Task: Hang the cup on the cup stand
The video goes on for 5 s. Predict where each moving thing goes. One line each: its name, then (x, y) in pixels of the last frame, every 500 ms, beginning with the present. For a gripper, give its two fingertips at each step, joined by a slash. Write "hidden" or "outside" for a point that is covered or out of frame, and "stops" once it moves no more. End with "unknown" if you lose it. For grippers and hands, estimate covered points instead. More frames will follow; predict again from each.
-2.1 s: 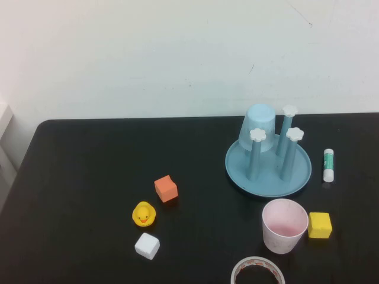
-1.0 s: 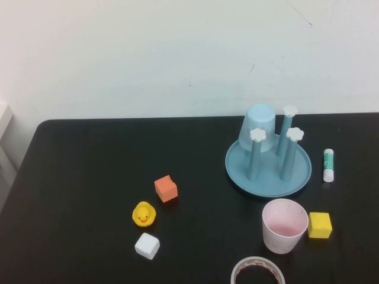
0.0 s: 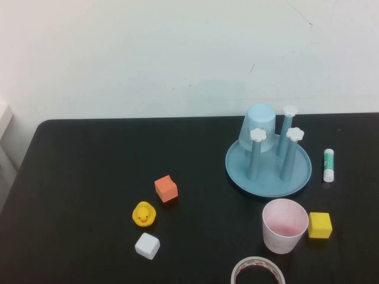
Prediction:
pink plastic cup: (284, 226) (284, 226) (284, 226) (284, 226) (285, 225) (275, 211) (195, 170) (74, 205) (31, 258) (25, 267) (14, 253)
robot's right gripper: outside outside outside (356, 202)/(367, 196) (287, 210)/(303, 195) (287, 209)/(289, 208) (199, 144)/(201, 142) (59, 156)/(60, 152) outside outside (9, 227)/(17, 175)

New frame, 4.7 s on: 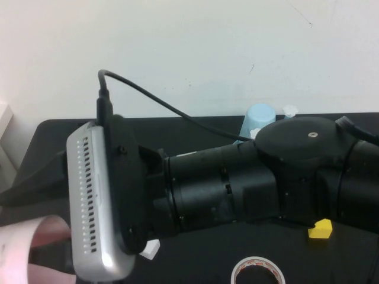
pink plastic cup: (24, 265) (7, 245) (28, 191) (100, 113) (221, 85) (287, 81) (293, 90) (291, 112) (288, 121) stops
robot's left gripper: outside outside outside (60, 56)/(95, 89) (189, 11)/(216, 36) (258, 14)/(284, 29) (254, 38)/(279, 47) (259, 47)/(284, 57) outside/(286, 11) outside outside
robot's right gripper: outside (49, 260)/(52, 206) (287, 261)/(287, 254) outside outside outside outside outside outside outside outside

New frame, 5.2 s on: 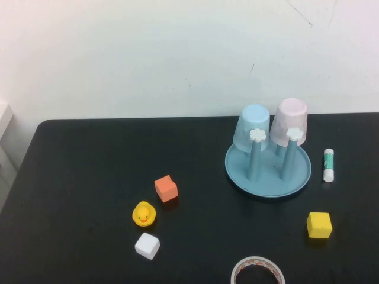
robot's left gripper: outside outside (21, 254)/(21, 254) outside outside outside outside outside outside stops

